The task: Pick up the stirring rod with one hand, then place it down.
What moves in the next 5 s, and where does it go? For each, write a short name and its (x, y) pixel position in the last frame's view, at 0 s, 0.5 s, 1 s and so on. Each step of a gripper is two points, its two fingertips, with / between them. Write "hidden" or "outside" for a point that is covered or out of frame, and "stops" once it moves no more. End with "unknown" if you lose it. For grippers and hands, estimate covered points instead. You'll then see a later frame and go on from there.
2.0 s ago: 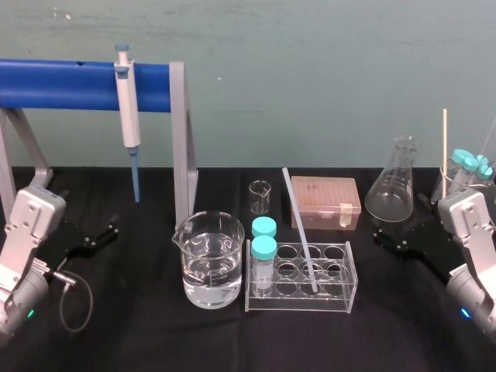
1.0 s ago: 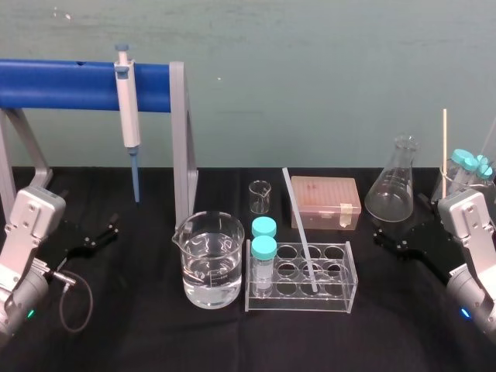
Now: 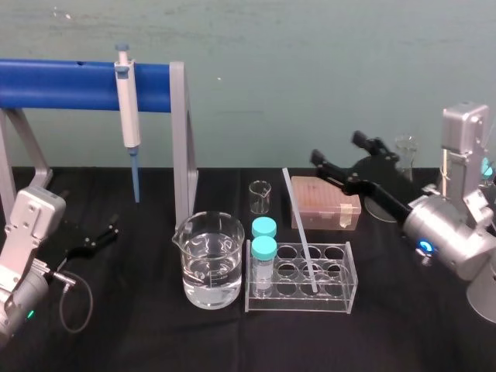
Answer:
translucent white stirring rod: (300, 229) (300, 229) (300, 229) (300, 229) (300, 229) (300, 229) (303, 221) (307, 211) (313, 191) (352, 123) (355, 131)
robot's right gripper: (311, 153)/(349, 137) (259, 175)/(293, 155) (256, 195)/(290, 178) (260, 207)/(294, 189) (261, 205)/(293, 189) (268, 201)/(285, 192) (278, 198)/(281, 197) (286, 179)/(289, 177) (299, 156)/(303, 154) (342, 85)/(346, 83) (343, 94)/(347, 92)

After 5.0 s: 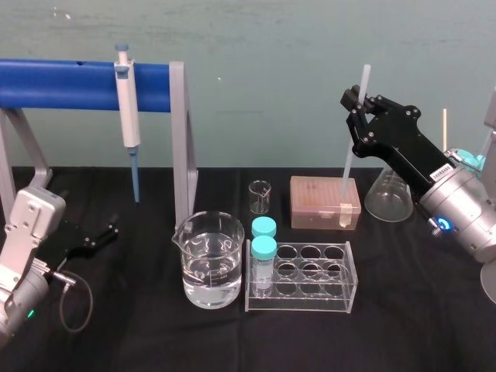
translucent white stirring rod: (355, 131) (351, 138) (349, 142) (348, 144) (347, 145) (347, 146) (347, 146) (342, 153) (331, 169) (319, 186) (312, 198)
robot's right gripper: (343, 94)/(347, 92) (339, 101)/(343, 99) (337, 105)/(341, 103) (335, 107)/(339, 105) (335, 107)/(338, 105) (334, 108)/(338, 106) (334, 109)/(338, 107) (332, 112)/(335, 110) (315, 144)/(318, 141) (302, 158)/(304, 156) (297, 166)/(300, 164)

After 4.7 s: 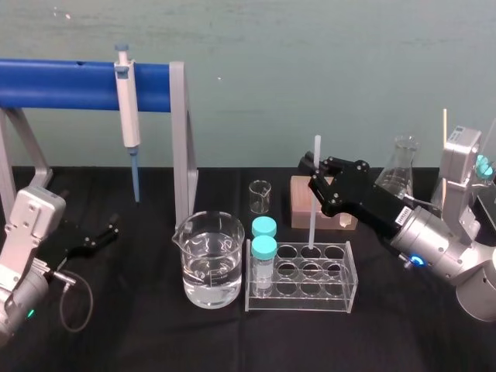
translucent white stirring rod: (314, 192) (311, 202) (308, 212) (305, 220) (304, 223) (302, 227) stops
robot's right gripper: (299, 161)/(301, 158) (297, 174)/(300, 172) (295, 182)/(298, 179) (290, 193)/(293, 191) (291, 195)/(294, 193) (286, 197)/(296, 188) (278, 202)/(301, 182) (312, 176)/(349, 157) (373, 209)/(415, 199) (372, 205)/(415, 195) (372, 204)/(415, 194)

